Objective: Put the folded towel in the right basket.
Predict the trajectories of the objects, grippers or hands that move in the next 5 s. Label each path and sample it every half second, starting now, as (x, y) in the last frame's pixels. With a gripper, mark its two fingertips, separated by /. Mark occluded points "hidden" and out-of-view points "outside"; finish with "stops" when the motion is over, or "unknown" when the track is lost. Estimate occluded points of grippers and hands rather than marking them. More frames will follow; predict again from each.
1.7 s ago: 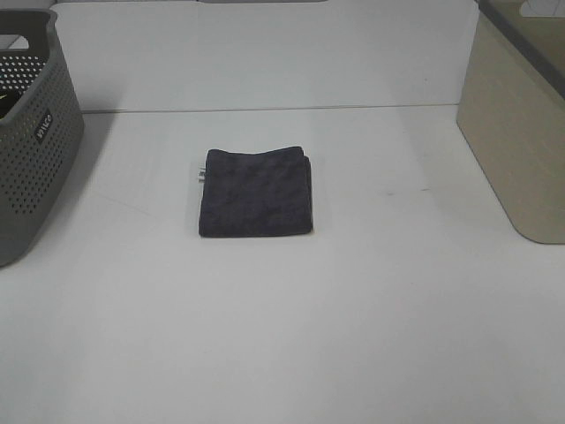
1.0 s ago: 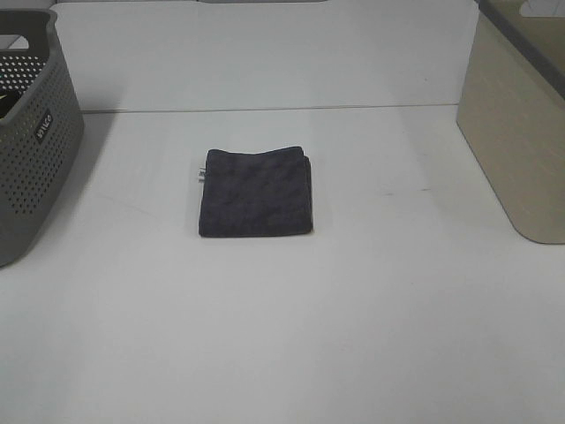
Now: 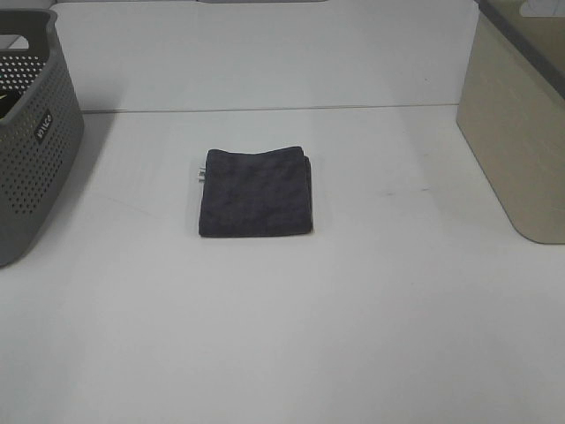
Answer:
black robot gripper: outside outside outside outside outside outside (497, 80)/(534, 75) (368, 103)/(430, 103) (314, 149)/(366, 159) (289, 180)/(333, 191) (273, 188)/(302, 192)

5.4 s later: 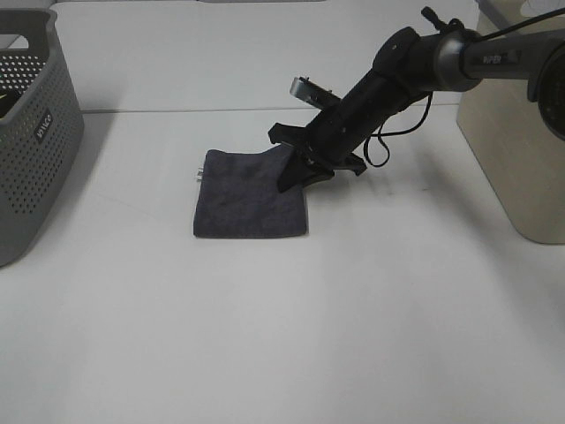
dark grey folded towel: (252, 193) (335, 109) (425, 31) (534, 13) (560, 41) hidden hidden hidden hidden hidden hidden

